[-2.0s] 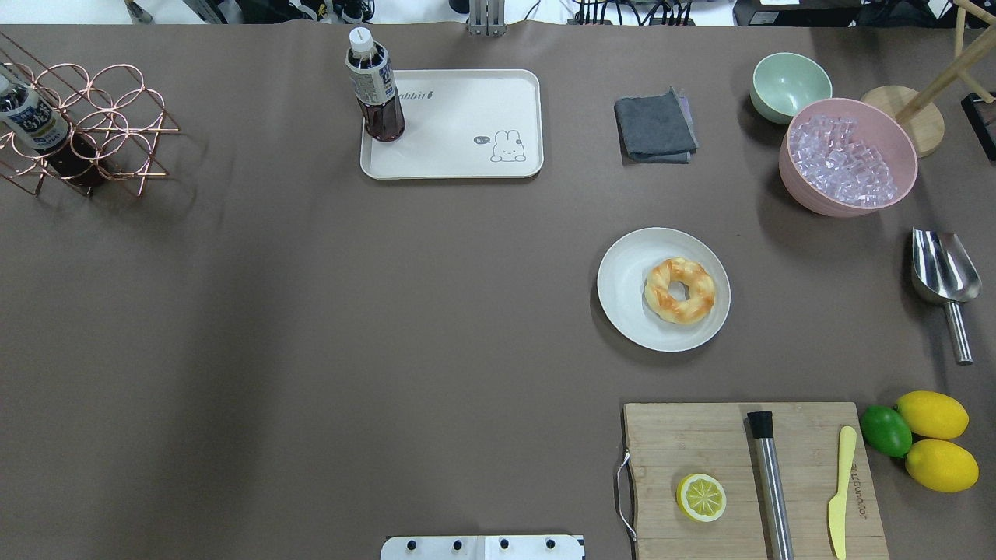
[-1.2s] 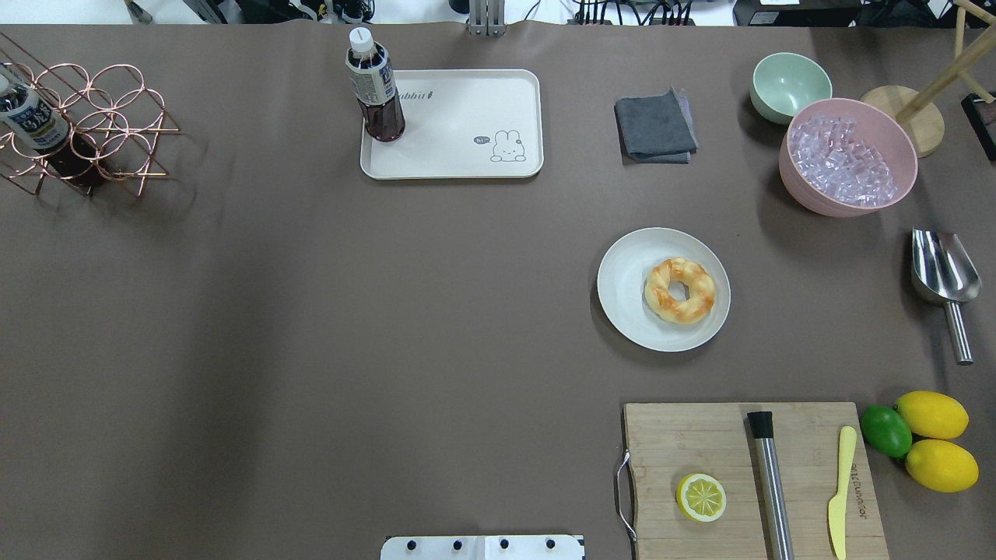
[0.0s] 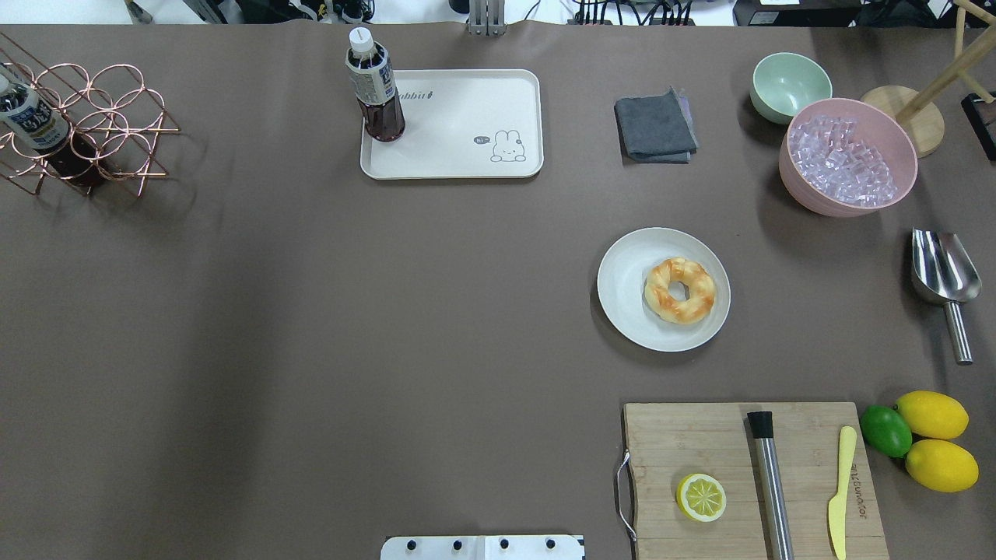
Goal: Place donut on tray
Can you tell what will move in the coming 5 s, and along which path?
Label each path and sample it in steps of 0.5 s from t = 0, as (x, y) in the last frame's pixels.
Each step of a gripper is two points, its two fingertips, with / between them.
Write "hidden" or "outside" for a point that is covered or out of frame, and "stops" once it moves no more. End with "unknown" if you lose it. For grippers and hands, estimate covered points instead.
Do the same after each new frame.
black robot gripper: outside outside outside outside outside outside outside (794, 227)/(856, 252) (743, 266)/(794, 286) (700, 302)/(739, 317) (707, 311)/(737, 324)

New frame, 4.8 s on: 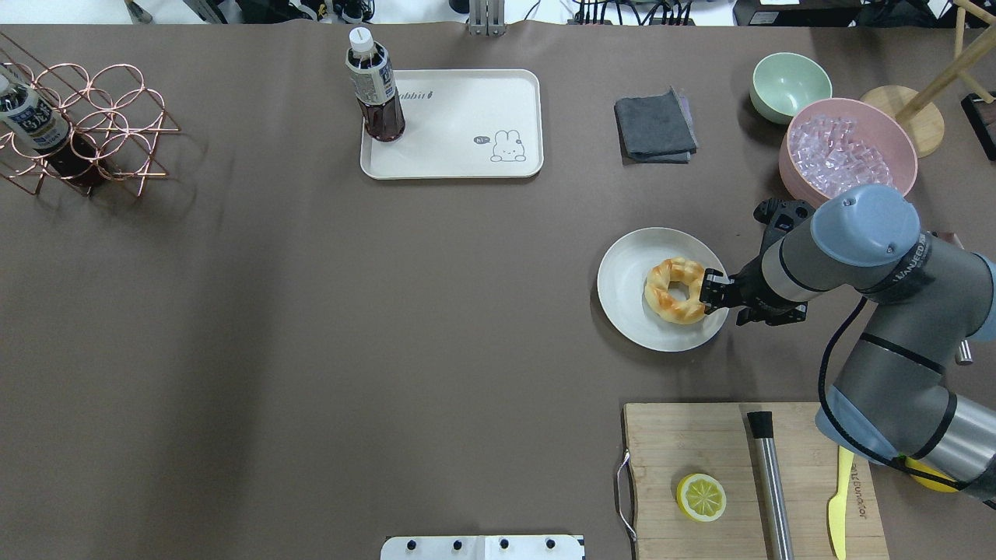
white round plate: (665, 289) (665, 289) (665, 289) (665, 289) (665, 291) (646, 287) (605, 231) (544, 187) (493, 150) (483, 139) (473, 127)
golden donut: (680, 291) (680, 291) (680, 291) (680, 291) (680, 292) (663, 287) (625, 234) (562, 191) (510, 155) (499, 143) (489, 132)
black robot gripper: (705, 310)/(738, 324) (712, 314)/(735, 325) (716, 317)/(733, 326) (713, 317)/(732, 327) (717, 320)/(725, 325) (703, 305)/(711, 310) (665, 256)/(673, 261) (598, 214)/(605, 220) (542, 178)/(548, 184) (529, 165)/(535, 171) (515, 152)/(522, 159)

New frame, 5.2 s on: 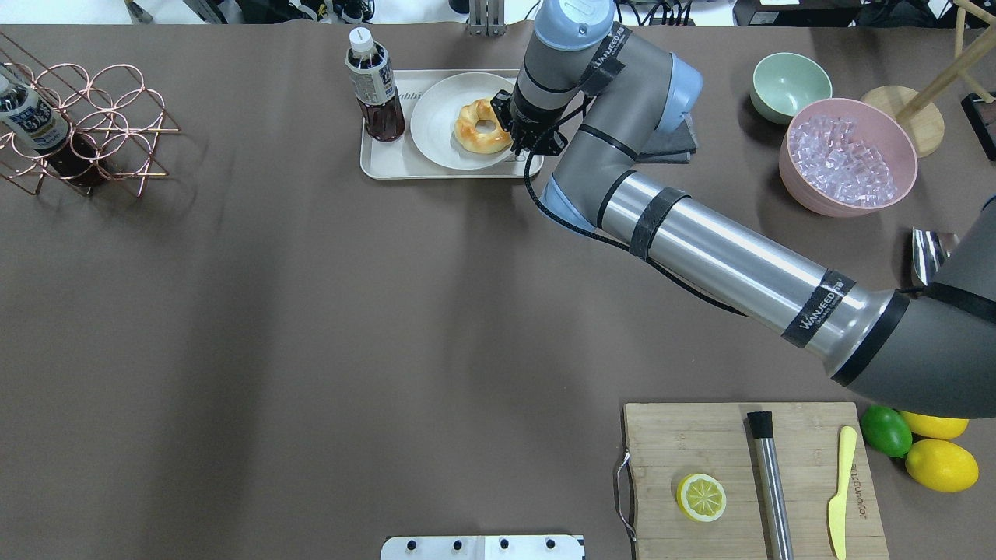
black robot gripper: (509, 146)/(515, 152) (503, 142)/(520, 153) (497, 136)/(525, 154) (502, 127)/(547, 153) (581, 147)/(643, 173) (703, 174)/(772, 200) (835, 193)/(902, 219) (931, 207)/(994, 233) outside outside outside

